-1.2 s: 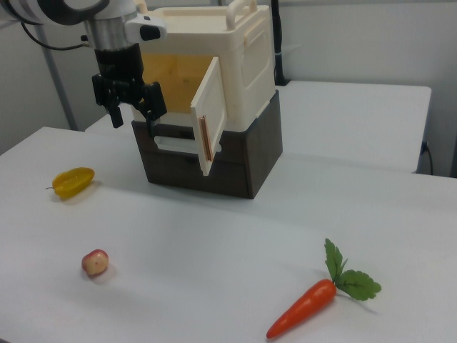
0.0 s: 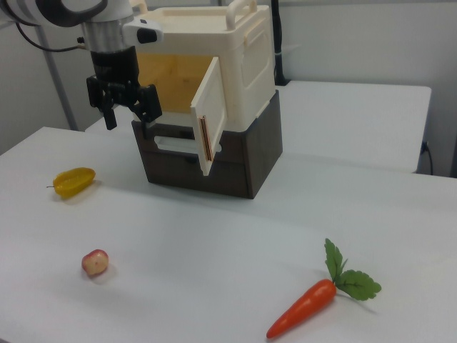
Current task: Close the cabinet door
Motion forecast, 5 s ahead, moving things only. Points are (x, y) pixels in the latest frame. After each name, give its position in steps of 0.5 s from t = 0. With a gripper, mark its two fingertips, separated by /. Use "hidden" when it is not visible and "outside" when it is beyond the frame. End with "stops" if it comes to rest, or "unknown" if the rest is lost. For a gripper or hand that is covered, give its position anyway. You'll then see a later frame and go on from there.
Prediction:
cream cabinet door with copper handle: (209, 114) (209, 114) (209, 114) (209, 114) (200, 112) (185, 109) (173, 104) (171, 94) (173, 88) (176, 85) (176, 85)
black robot gripper: (111, 129)/(146, 138) (132, 145)/(154, 150) (152, 162)/(161, 163) (194, 154)/(198, 153) (209, 137)/(212, 137) (190, 126)/(194, 125) (173, 114)/(177, 113) (160, 100)/(163, 100) (160, 90)/(163, 89) (165, 83)/(168, 83) (157, 98)/(161, 97)

